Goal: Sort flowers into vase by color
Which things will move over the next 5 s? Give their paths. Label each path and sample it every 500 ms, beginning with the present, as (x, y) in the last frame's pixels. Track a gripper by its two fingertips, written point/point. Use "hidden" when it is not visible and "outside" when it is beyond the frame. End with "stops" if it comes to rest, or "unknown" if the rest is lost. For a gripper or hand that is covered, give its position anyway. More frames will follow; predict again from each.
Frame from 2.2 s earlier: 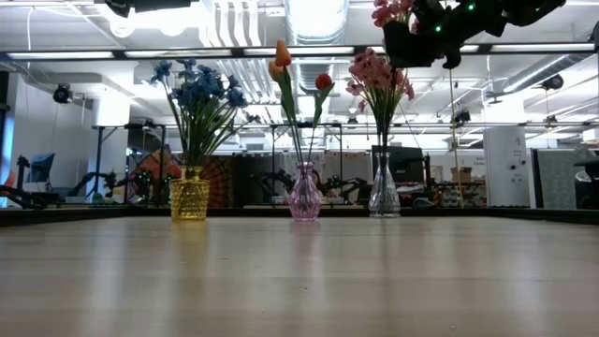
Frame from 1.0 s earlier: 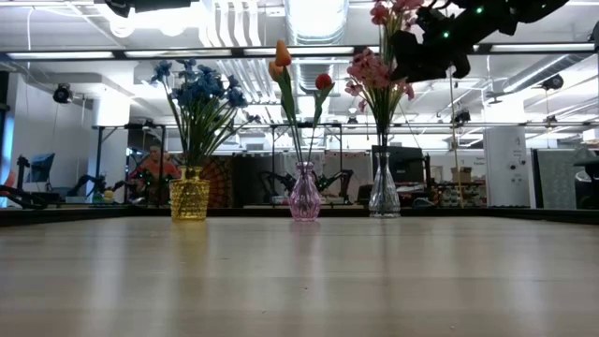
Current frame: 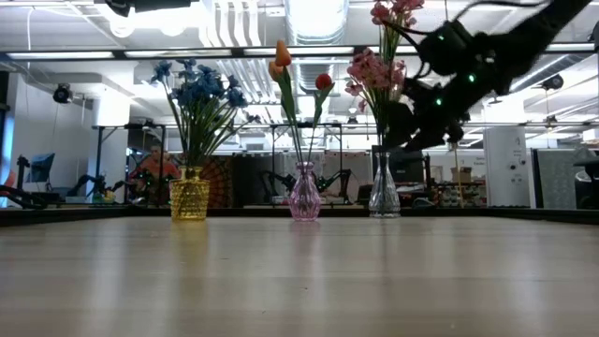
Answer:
robot's right gripper: (382, 148)/(402, 149) (379, 161)/(400, 159) (377, 158)/(399, 156) (374, 156)/(395, 156) (375, 159)/(392, 160) (375, 160)/(391, 161) (373, 160)/(388, 161) (373, 161)/(388, 162) (373, 161)/(388, 162) (376, 161)/(386, 162) (378, 163)/(385, 163)

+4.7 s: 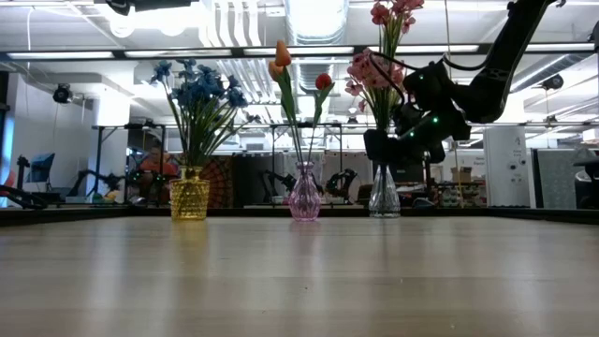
tall pink flower bunch: (391, 64) (391, 64) (391, 64) (391, 64) (391, 64) (390, 64) (389, 64) (388, 64) (386, 63) (382, 62) (379, 61)
robot's right gripper: (377, 161)/(385, 162) (378, 164)/(386, 164) (374, 171)/(391, 171) (367, 177)/(388, 176) (366, 175)/(385, 174) (369, 175)/(384, 175) (372, 176)/(382, 176) (371, 178)/(381, 178) (371, 178)/(380, 178) (368, 180)/(378, 180) (373, 179)/(384, 179)

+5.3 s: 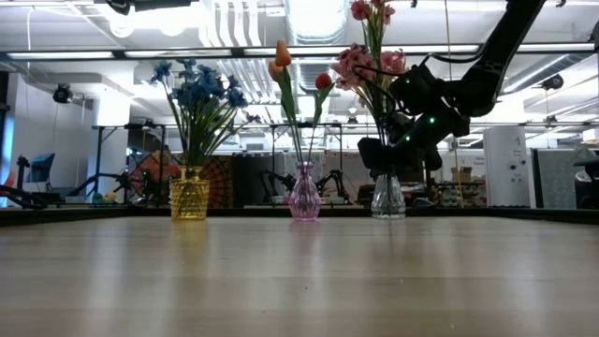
clear glass vase: (387, 186) (390, 186) (393, 186) (396, 185) stops
short pink flower bunch: (374, 99) (375, 99) (376, 98) (376, 97) (381, 95) (385, 93) stops
robot's right gripper: (372, 178)/(383, 178) (373, 181)/(384, 180) (380, 179)/(391, 179) (380, 180)/(391, 180) (382, 186)/(398, 185) (384, 180)/(402, 178) (399, 163)/(417, 162) (402, 84)/(414, 94) (394, 5)/(405, 11) (379, 14)/(391, 18) (372, 19)/(381, 22)

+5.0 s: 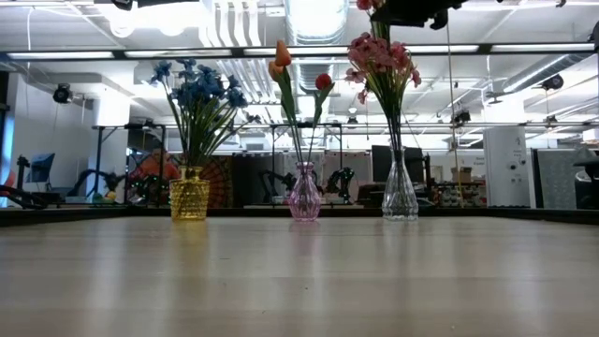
robot's right gripper: (372, 19)/(381, 22) (377, 22)/(378, 23) (380, 24)/(381, 25) (381, 31)/(382, 31) (381, 34)/(382, 35) (384, 39)/(385, 39) (385, 44)/(385, 44) (386, 40)/(387, 41) (397, 36)/(405, 40) (409, 81)/(415, 83) (396, 101)/(405, 99)

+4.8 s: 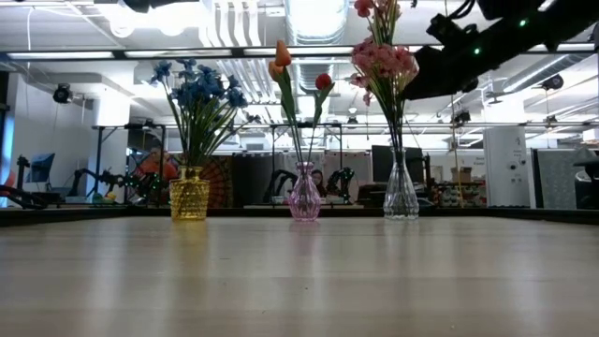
tall pink flower bunch: (386, 60) (386, 60) (386, 60) (385, 60) (383, 60) (387, 60) (390, 60) (392, 60) (395, 59) stops
robot's left gripper: outside outside outside outside outside outside outside outside outside outside (244, 3)/outside
robot's right gripper: (400, 97)/(408, 97) (393, 106)/(403, 102) (390, 111)/(399, 108) (386, 103)/(392, 101) (389, 102)/(389, 102) (390, 105)/(390, 105) (392, 110)/(392, 110) (393, 112)/(393, 112) (395, 116)/(395, 116) (397, 109)/(397, 109) (396, 116)/(403, 116)

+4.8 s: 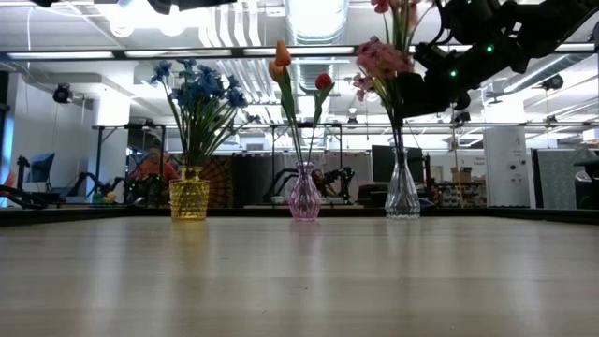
robot's left gripper: outside (269, 8)/(281, 0) (331, 54)/(352, 50) (349, 64)/(371, 62) (323, 24)/(331, 16) outside (225, 9)/outside outside (153, 19)/(139, 1) (157, 42)/(141, 25) (158, 45)/(143, 29)
robot's right gripper: (397, 115)/(400, 115) (405, 111)/(413, 112) (427, 92)/(432, 95) (426, 93)/(430, 95) (422, 83)/(423, 86) (432, 117)/(434, 118) (421, 94)/(422, 96) (436, 68)/(434, 71) (460, 57)/(457, 61) (485, 42)/(478, 45) (462, 80)/(458, 85)

